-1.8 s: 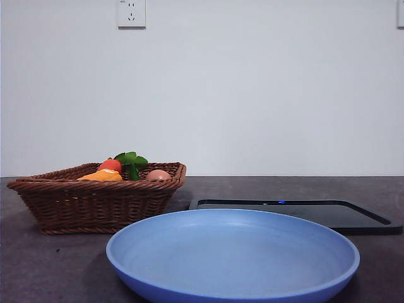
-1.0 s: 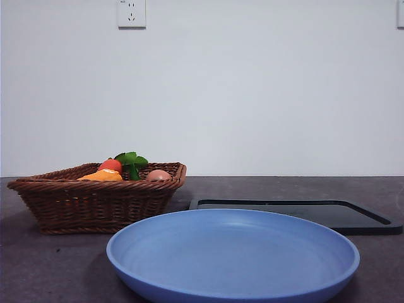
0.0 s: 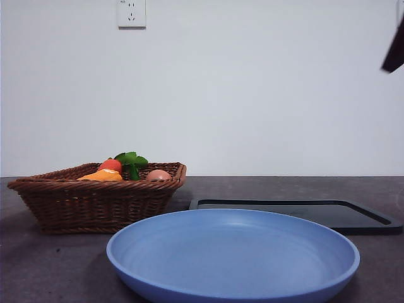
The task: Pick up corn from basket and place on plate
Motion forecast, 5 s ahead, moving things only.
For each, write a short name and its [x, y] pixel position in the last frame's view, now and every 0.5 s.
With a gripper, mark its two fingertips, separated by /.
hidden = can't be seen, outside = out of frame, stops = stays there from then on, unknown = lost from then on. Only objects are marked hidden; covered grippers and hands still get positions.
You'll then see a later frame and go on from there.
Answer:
blue plate: [233, 258] [233, 258] [233, 257] [245, 246] [263, 110] [265, 57] [267, 60] [270, 67] [270, 72] [264, 117] [247, 148]
orange-yellow corn cob: [99, 182] [99, 182] [99, 182] [99, 182] [99, 182] [99, 182] [99, 182] [99, 182] [101, 177] [127, 116] [180, 76]
left black gripper: outside outside outside outside [35, 121]/[79, 112] [70, 171]/[110, 174] [73, 188]/[112, 190] [76, 195]/[110, 197] [79, 191]/[109, 193] [105, 124]/[143, 124] [157, 81]/[204, 79]
right black gripper: [385, 71]/[403, 92] [309, 175]/[342, 196] [300, 234]/[321, 240] [314, 216]/[322, 221] [336, 103]/[345, 110] [345, 60]/[352, 68] [345, 62]/[353, 70] [345, 69]/[353, 77] [344, 73]/[352, 81] [335, 108]/[341, 114] [317, 138]/[324, 142]

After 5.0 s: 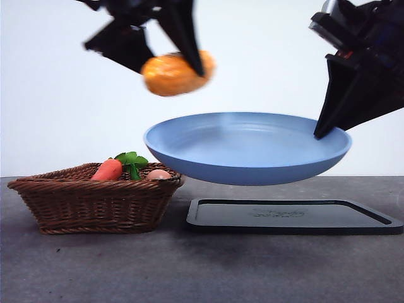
blue plate: [247, 148] [241, 148] [241, 145] [255, 146] [279, 164] [280, 200] [280, 203] stops
orange-yellow corn cob: [177, 73] [227, 128] [222, 126] [234, 129] [265, 153] [293, 193] [291, 196] [288, 194] stops
left black gripper: [155, 79]/[202, 76] [205, 132]/[253, 134] [205, 115]/[257, 103] [206, 82]/[259, 58] [205, 50]/[256, 22] [203, 52]/[254, 23] [203, 52]/[254, 23] [204, 51]/[255, 23] [217, 44]/[265, 10] [229, 37]/[275, 0] [241, 22]/[285, 0]
right black gripper: [318, 138]/[324, 142] [312, 138]/[318, 142] [312, 137]/[318, 142] [324, 140]/[330, 144] [339, 159]/[345, 163] [335, 196]/[340, 199] [331, 189]/[350, 201] [359, 123]/[388, 138] [384, 60]/[397, 77] [401, 14]/[403, 31] [390, 12]/[403, 28]

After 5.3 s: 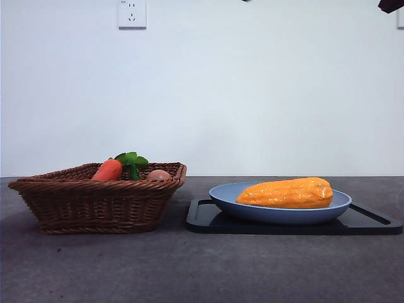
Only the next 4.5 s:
right black gripper: [380, 9]/[403, 22] [372, 5]/[403, 13] outside outside outside outside outside outside outside outside

